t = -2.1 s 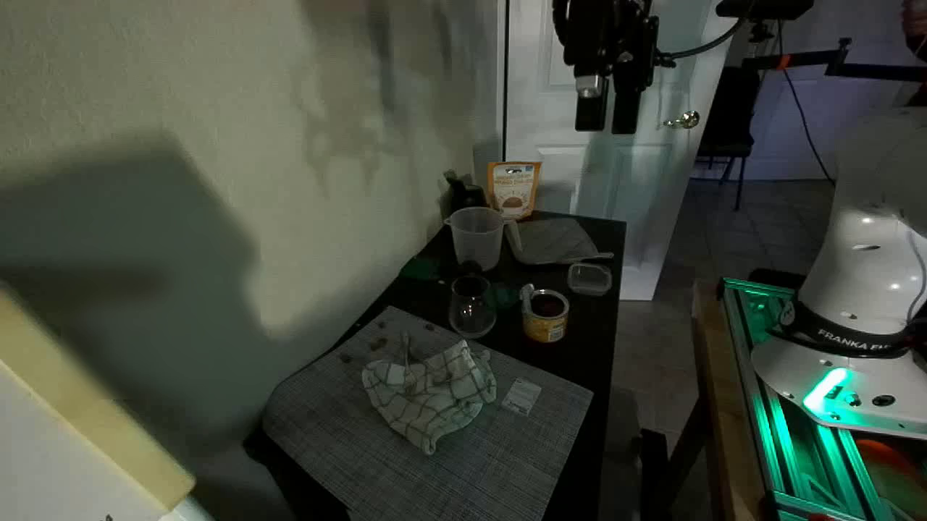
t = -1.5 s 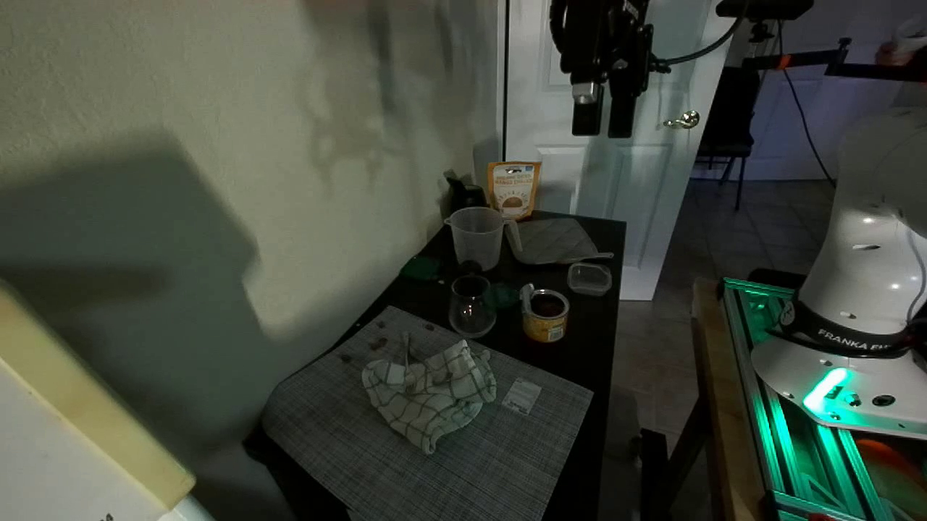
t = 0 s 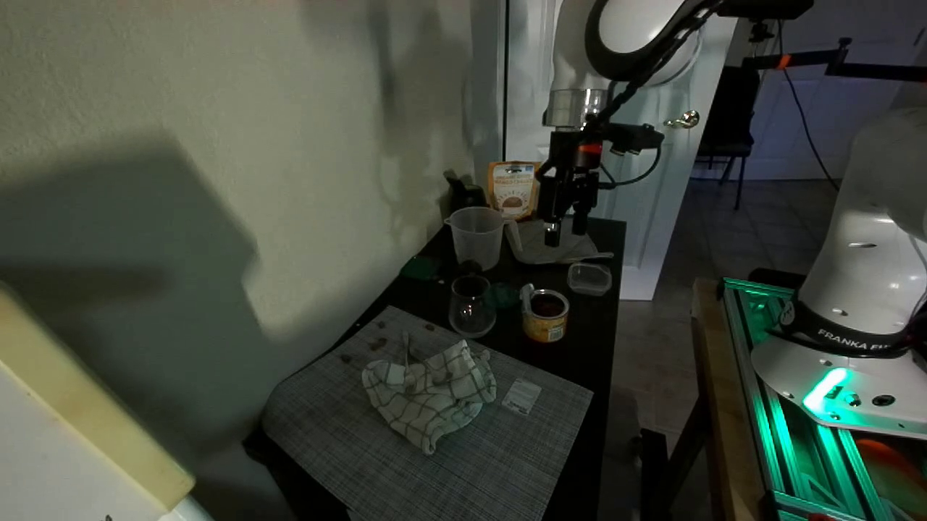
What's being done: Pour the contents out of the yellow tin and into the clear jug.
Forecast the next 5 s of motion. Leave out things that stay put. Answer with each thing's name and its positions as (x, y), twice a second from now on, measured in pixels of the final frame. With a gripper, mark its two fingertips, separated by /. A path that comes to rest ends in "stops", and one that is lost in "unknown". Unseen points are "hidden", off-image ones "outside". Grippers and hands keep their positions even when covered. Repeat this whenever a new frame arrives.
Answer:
yellow tin: (545, 316) (545, 316) (545, 316) (545, 316) (545, 316) (545, 306) (545, 260) (546, 214) (534, 170) (513, 149) (516, 155)
gripper: (577, 234)/(552, 245) (591, 247)/(585, 258) (577, 243)/(567, 255) (565, 255)/(553, 272) (559, 281)/(547, 297) (549, 296)/(542, 305) (548, 300)/(547, 303) (562, 234)/(561, 237) (541, 152)/(538, 154) (530, 140)/(527, 142) (536, 138)/(532, 140)

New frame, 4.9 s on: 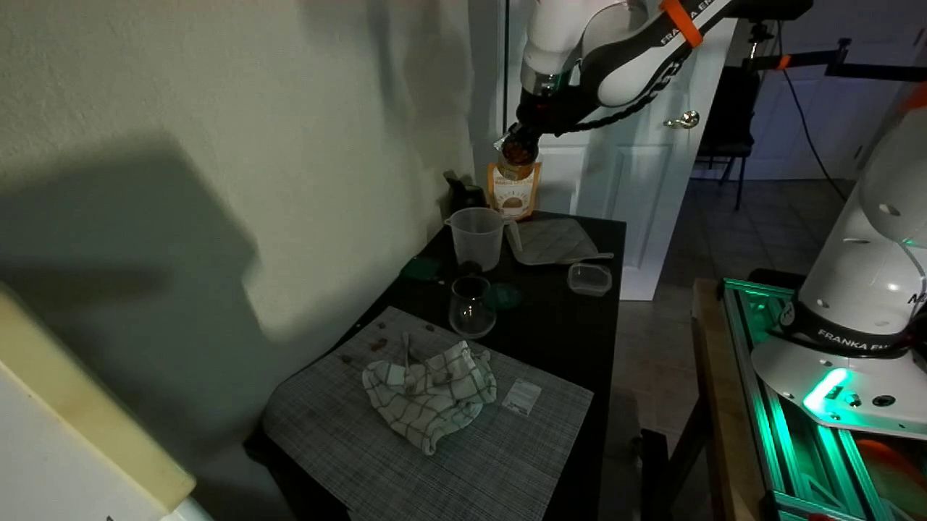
yellow tin: (516, 155) hidden hidden hidden (490, 148) (491, 150) (507, 161) (531, 172) (542, 209) (547, 259) (553, 310)
gripper: (531, 144)/(528, 146) (539, 128)/(535, 130) (510, 127)/(507, 131) (484, 115)/(481, 120) (493, 126)/(490, 130) (509, 139)/(506, 142) (512, 147)/(510, 150) (542, 157)/(541, 161) (533, 183)/(532, 188) (548, 240)/(549, 244) (545, 288)/(546, 292)

